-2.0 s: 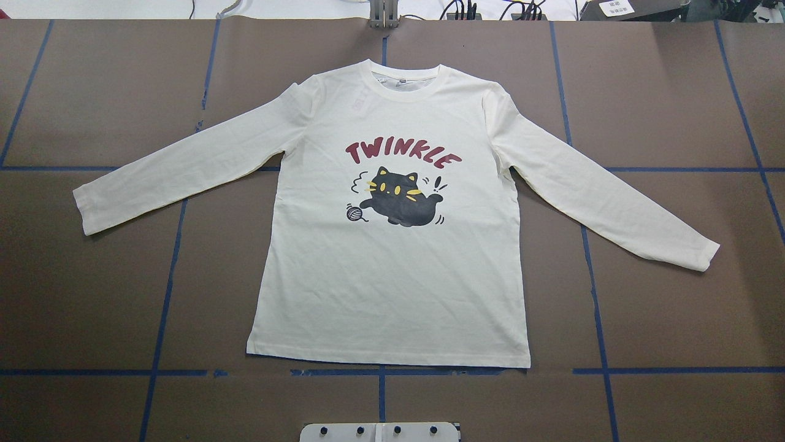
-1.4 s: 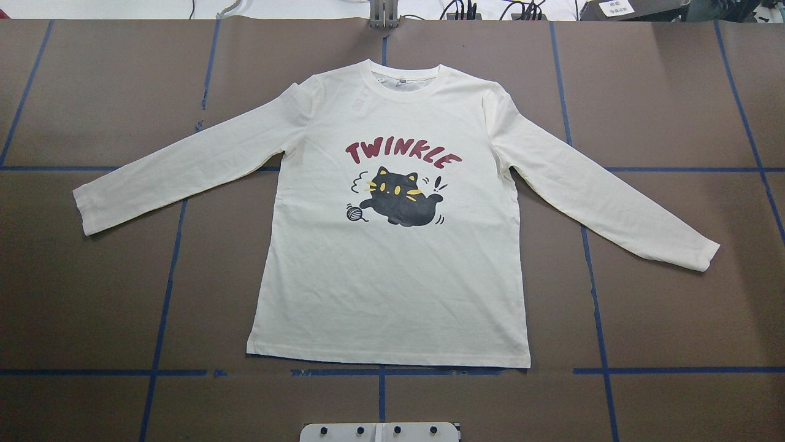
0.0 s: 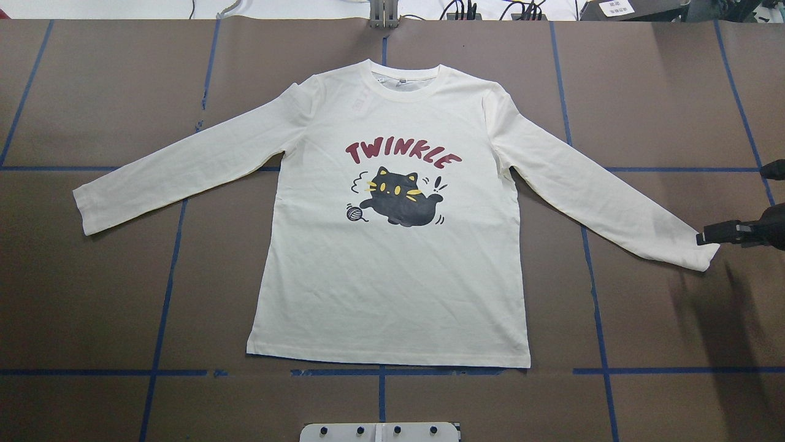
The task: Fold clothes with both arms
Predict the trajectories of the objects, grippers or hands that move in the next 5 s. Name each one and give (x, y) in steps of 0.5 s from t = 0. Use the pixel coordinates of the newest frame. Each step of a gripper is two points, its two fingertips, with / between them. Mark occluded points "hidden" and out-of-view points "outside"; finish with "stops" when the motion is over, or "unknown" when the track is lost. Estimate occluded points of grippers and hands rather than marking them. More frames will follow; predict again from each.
white long-sleeve shirt: (392, 214) (392, 214) (392, 214) (392, 214) (392, 214) (387, 213) (381, 211) (371, 209) (366, 210) stops
robot's right gripper: (701, 239)/(743, 241) (687, 250)/(730, 252) (683, 256)/(724, 258) (690, 260)/(709, 260) (694, 262)/(698, 263) (677, 246)/(679, 246) (611, 165)/(612, 165) (507, 68)/(508, 68) (389, 56)/(390, 56) (343, 105)/(344, 105) (329, 133)/(331, 133)

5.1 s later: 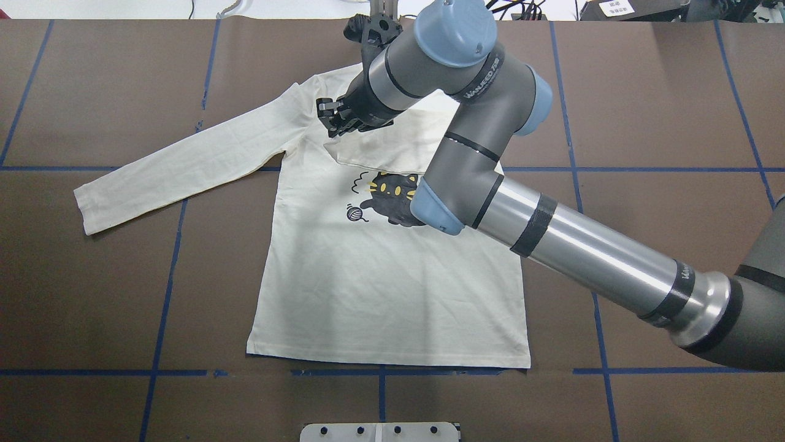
robot's left gripper: outside outside outside outside (17, 189)/(64, 175) (45, 210)/(91, 196) (57, 209)/(101, 196) (60, 211)/(102, 199) (68, 216)/(107, 205) (77, 214)/(106, 206) (97, 207)/(101, 206)
robot's right gripper: (321, 137)/(323, 137) (264, 133)/(282, 134) (258, 136)/(308, 138) (363, 140)/(412, 140) (505, 142)/(553, 139) (572, 144)/(620, 141) (586, 147)/(634, 143) stops

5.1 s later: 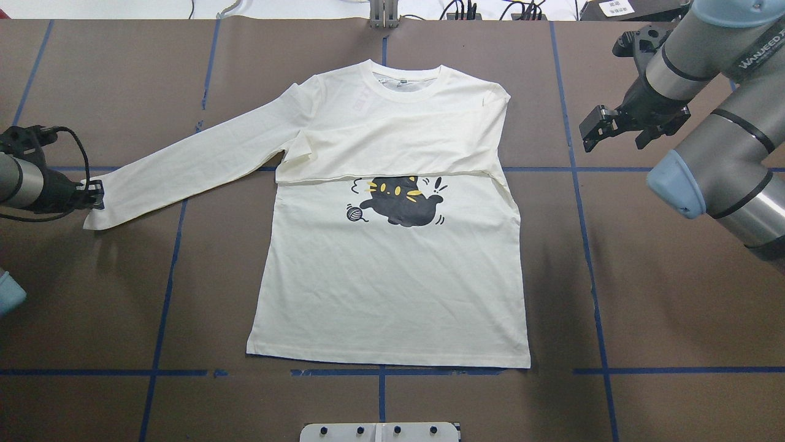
white long-sleeve shirt: (365, 215) (373, 215) (382, 215) (389, 217) stops
robot's left gripper: (100, 205)/(101, 205) (135, 179)/(136, 178) (219, 116)/(220, 116) (340, 55)/(341, 55) (434, 88)/(435, 87) (488, 146)/(495, 142) (466, 159)/(506, 144) (406, 165)/(451, 151) (296, 184)/(344, 181) (261, 189)/(309, 188) (260, 189)/(309, 189)
robot's right gripper: (587, 149)/(635, 146) (599, 152)/(647, 149) (653, 164)/(702, 160) (683, 174)/(731, 171) (684, 175)/(731, 172) (682, 174)/(729, 172) (674, 169)/(721, 168) (630, 175)/(676, 179) (561, 232)/(606, 241) (509, 323)/(556, 330) (495, 355)/(543, 360)

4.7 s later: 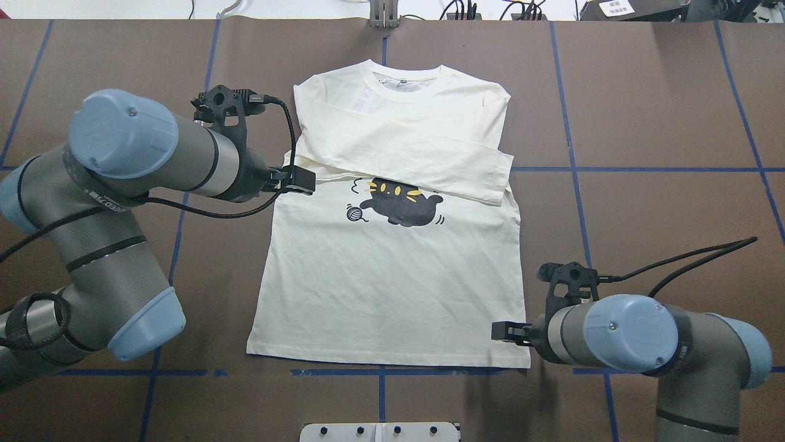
robot's left gripper: (260, 189)/(309, 188) (260, 189)/(309, 189) (259, 190)/(308, 189) (258, 190)/(307, 189) (254, 193)/(303, 192) (242, 216)/(290, 213) (249, 303)/(292, 289) (227, 332)/(266, 317) (233, 350)/(270, 336) (239, 355)/(270, 343) (246, 353)/(267, 345)
robot's right gripper: (499, 340)/(547, 346) (496, 357)/(542, 362) (508, 358)/(528, 360) (515, 355)/(521, 356) (514, 352)/(521, 353) (516, 343)/(517, 344) (514, 336)/(516, 336) (513, 333)/(514, 333) stops

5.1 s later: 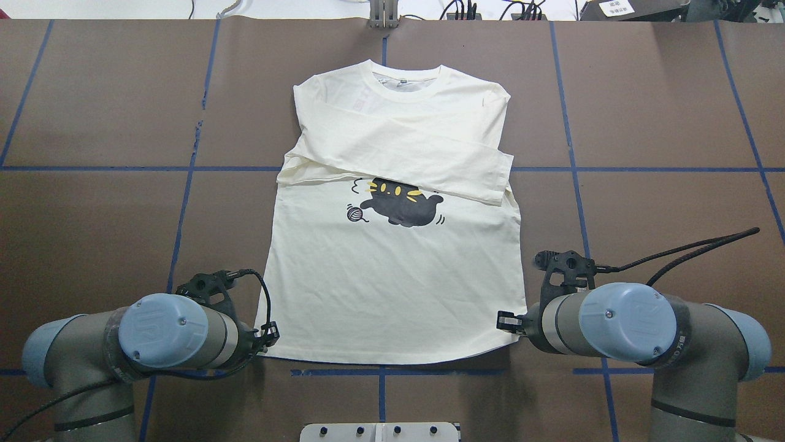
white long-sleeve shirt: (395, 220) (395, 221) (396, 222) (395, 231) (389, 283) (385, 291) (384, 259) (384, 238) (380, 218) (380, 207) (380, 201)
robot's left gripper: (248, 352)/(266, 345) (260, 344)/(261, 344) (261, 341)/(261, 341) (259, 366)/(260, 366) (248, 435)/(249, 435) outside (238, 366)/(239, 365) (240, 278)/(241, 278) (233, 227)/(234, 227) (233, 180)/(233, 180) (244, 156)/(245, 156)
robot's right gripper: (516, 327)/(517, 328) (517, 326)/(518, 327) (517, 327)/(518, 328) (523, 341)/(524, 341) (547, 396)/(548, 397) (551, 414)/(553, 414) (531, 337)/(532, 338) (520, 243)/(521, 243) (511, 172)/(512, 173) (498, 129)/(499, 129) (493, 117)/(494, 118)

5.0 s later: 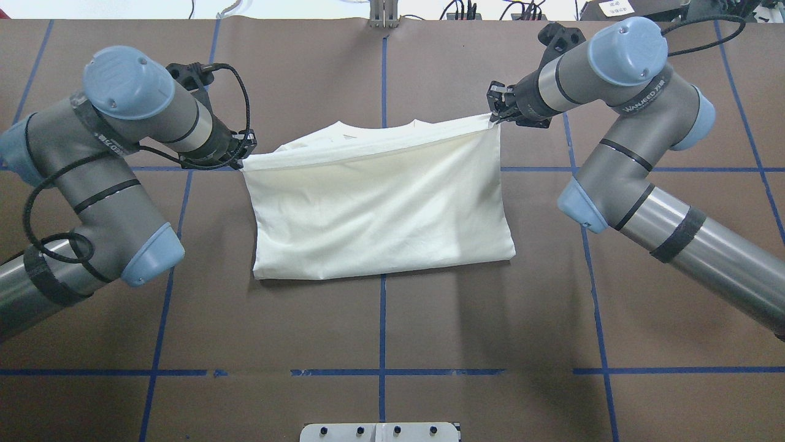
white long-sleeve shirt: (380, 201) (381, 199) (381, 199) (381, 199) (381, 199) (381, 199) (381, 199) (381, 199) (383, 200) (388, 205) (432, 248)
robot's left gripper: (243, 157)/(244, 157) (254, 144)/(254, 144) (255, 143)/(255, 143) (255, 143)/(256, 143) (250, 144)/(266, 138) (234, 138)/(277, 123) (231, 138)/(275, 122) stops
robot's right gripper: (493, 117)/(494, 118) (490, 118)/(491, 118) (488, 117)/(489, 117) (488, 117)/(488, 117) (484, 118)/(492, 122) (475, 128)/(509, 143) (485, 201)/(524, 214) (487, 235)/(526, 246) (492, 241)/(514, 247) (502, 246)/(503, 247) (542, 329)/(543, 329)

